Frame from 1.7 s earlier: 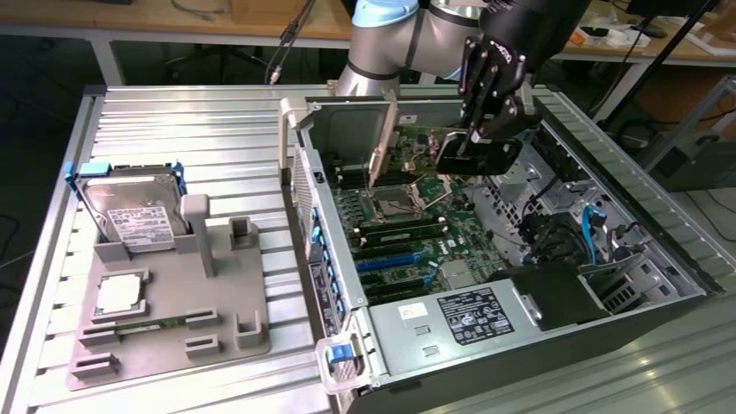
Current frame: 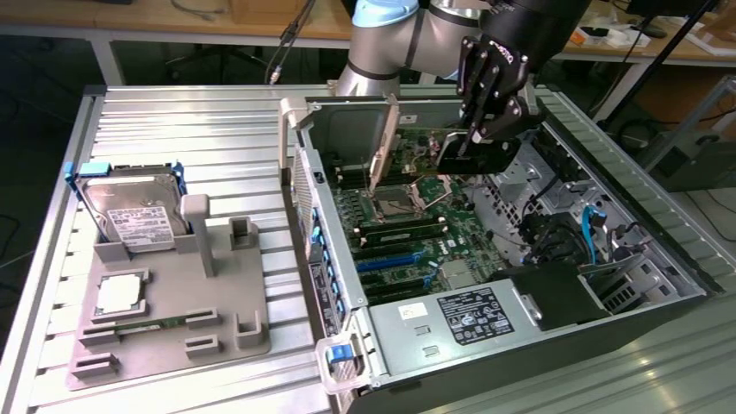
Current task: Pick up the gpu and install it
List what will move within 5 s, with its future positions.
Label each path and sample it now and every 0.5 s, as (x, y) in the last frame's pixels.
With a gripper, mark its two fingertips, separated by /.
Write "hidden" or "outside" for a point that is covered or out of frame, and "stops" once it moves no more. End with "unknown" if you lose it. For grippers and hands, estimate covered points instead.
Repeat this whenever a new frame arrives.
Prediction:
green graphics card with black fan: (447, 152) (447, 153) (446, 154) (445, 156) (444, 158) (443, 161) (442, 164) (440, 167) (439, 170) (437, 174) (436, 177)
gripper: (461, 140)/(467, 151) (461, 140)/(467, 151) (460, 141)/(467, 152) (460, 142)/(467, 153) (457, 148)/(464, 159) (455, 153)/(461, 164) (454, 156)/(460, 167) (454, 156)/(460, 167) (453, 158)/(459, 169) (451, 161)/(457, 172) (450, 164)/(456, 175)

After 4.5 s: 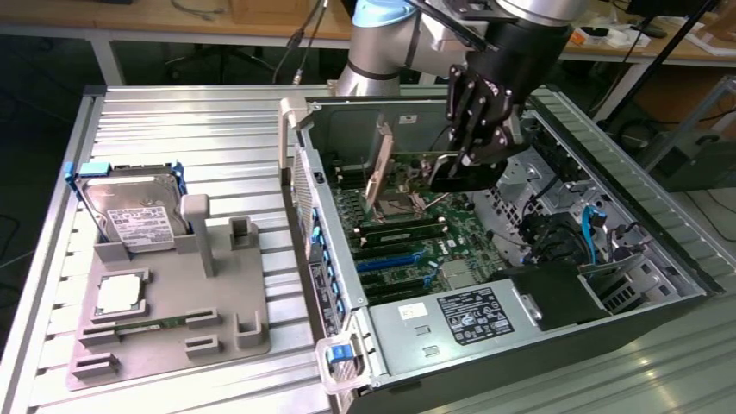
green graphics card with black fan: (437, 174) (436, 177) (434, 181) (432, 184) (432, 185) (432, 185) (432, 185) (431, 186) (431, 189) stops
gripper: (451, 161)/(457, 172) (450, 164)/(456, 175) (449, 167)/(454, 178) (448, 169)/(453, 180) (447, 170)/(453, 181) (448, 171)/(453, 181) (448, 171)/(453, 181) (447, 171)/(453, 182) (447, 173)/(453, 184) stops

